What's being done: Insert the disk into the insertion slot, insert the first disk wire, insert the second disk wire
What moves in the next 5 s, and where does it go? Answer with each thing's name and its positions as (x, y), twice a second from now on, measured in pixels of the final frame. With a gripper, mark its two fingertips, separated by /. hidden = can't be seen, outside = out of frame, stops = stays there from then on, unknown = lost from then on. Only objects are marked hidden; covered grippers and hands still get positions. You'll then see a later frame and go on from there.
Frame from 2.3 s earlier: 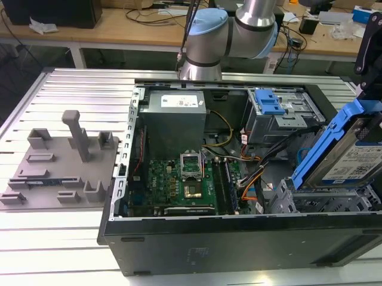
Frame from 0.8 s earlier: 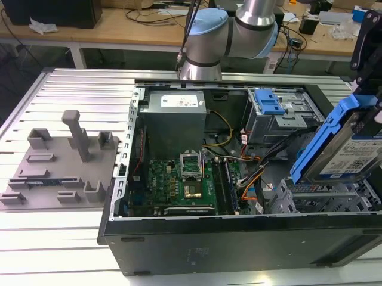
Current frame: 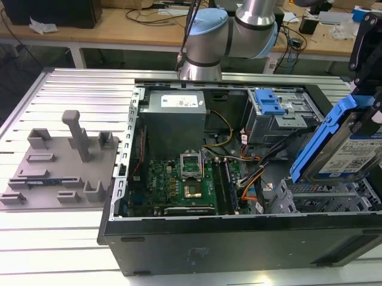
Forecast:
hard disk in blue caddy: (353, 142) (351, 144) (350, 146) (349, 149) (347, 151) (344, 155) (340, 160) (335, 166) (331, 171) (325, 178) (318, 186)
gripper: (350, 113)/(362, 129) (349, 114)/(360, 130) (347, 117)/(358, 133) (346, 120)/(357, 136) (345, 123)/(355, 138) (341, 128)/(351, 144) (337, 133)/(347, 149) (334, 138)/(343, 154) (329, 146)/(337, 162) (325, 151)/(333, 168) (323, 148)/(335, 171)

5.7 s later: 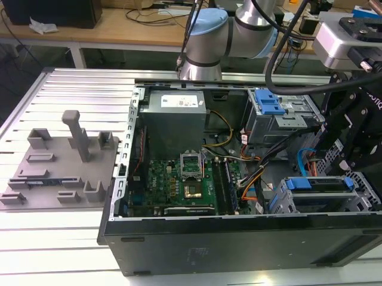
gripper: (323, 148)/(335, 172) (323, 148)/(335, 172) (323, 148)/(335, 172) (323, 149)/(336, 171) (322, 148)/(337, 167) (316, 138)/(330, 155) (312, 131)/(324, 146) (312, 130)/(325, 144) (314, 132)/(328, 144) (310, 135)/(322, 147) (313, 131)/(324, 142)

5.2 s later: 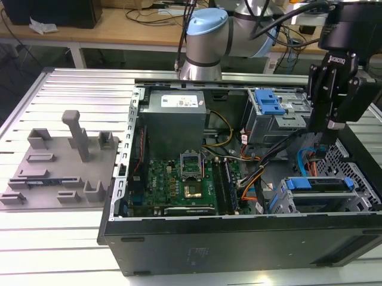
gripper: (316, 131)/(328, 141) (326, 129)/(338, 139) (326, 128)/(337, 137) (325, 129)/(336, 138) (323, 131)/(334, 140) (323, 135)/(333, 143) (322, 139)/(328, 144) stops

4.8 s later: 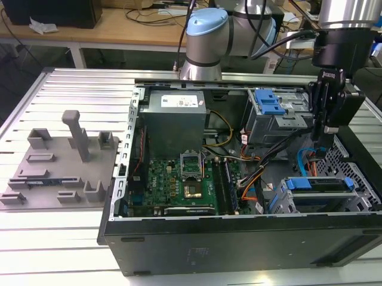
gripper: (321, 140)/(327, 145) (320, 141)/(326, 146) (320, 141)/(326, 147) (320, 142)/(326, 147) (322, 144)/(323, 145) (321, 145)/(323, 146) (324, 142)/(326, 144) (325, 145)/(327, 147) (327, 149)/(329, 151) stops

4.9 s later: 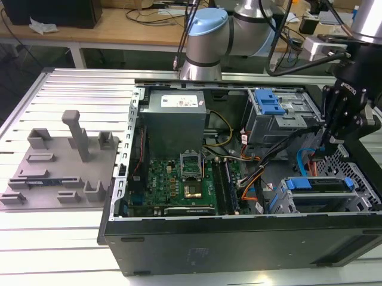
red and orange power cable with black connector: (314, 161) (314, 161) (314, 162) (315, 163) (316, 163) (318, 164) (319, 165) stops
gripper: (328, 148)/(329, 150) (328, 148)/(329, 151) (329, 148)/(331, 151) (332, 152)/(334, 154) (333, 154)/(335, 157) (336, 159)/(338, 162) (338, 160)/(340, 163) (341, 165)/(343, 168) (339, 163)/(341, 167) stops

